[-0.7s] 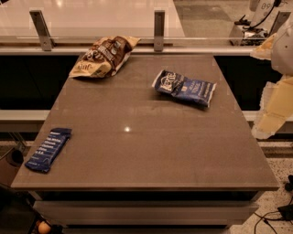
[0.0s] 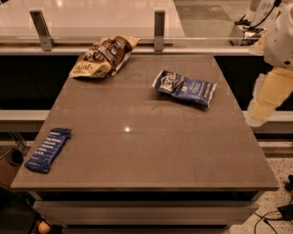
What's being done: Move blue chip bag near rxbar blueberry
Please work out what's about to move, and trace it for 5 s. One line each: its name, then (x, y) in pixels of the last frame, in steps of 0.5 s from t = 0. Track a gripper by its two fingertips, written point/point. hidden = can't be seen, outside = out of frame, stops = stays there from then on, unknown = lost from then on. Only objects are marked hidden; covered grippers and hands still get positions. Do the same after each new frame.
blue chip bag: (184, 89) (184, 89) (184, 89) (184, 89) (184, 89) (184, 89) (184, 89) (183, 89) (181, 88) (178, 87) (177, 86)
robot gripper with yellow fingers: (252, 124)/(251, 50) (242, 104)/(245, 44) (228, 95)/(234, 44) (213, 91)/(221, 46) (198, 92)/(211, 50) (192, 100)/(204, 63) (187, 104)/(197, 70) (181, 104)/(190, 74) (178, 97)/(183, 80) (178, 93)/(181, 81) (178, 91)/(179, 82)

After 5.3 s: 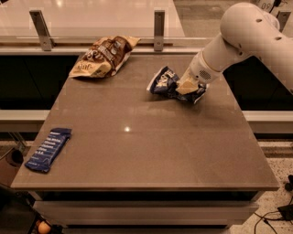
blue chip bag: (177, 86) (176, 88) (175, 85) (169, 85) (155, 90) (140, 101) (127, 109) (114, 116) (102, 123) (102, 133) (107, 161)
robot gripper with yellow fingers: (178, 91)/(179, 82) (178, 92)/(180, 83) (178, 89)/(179, 79) (172, 88)/(174, 77) (158, 92)/(159, 82) (144, 103)/(145, 92) (132, 111)/(132, 100) (120, 117)/(120, 106) (108, 124)/(108, 112) (107, 127)/(106, 110) (108, 137)/(105, 106)

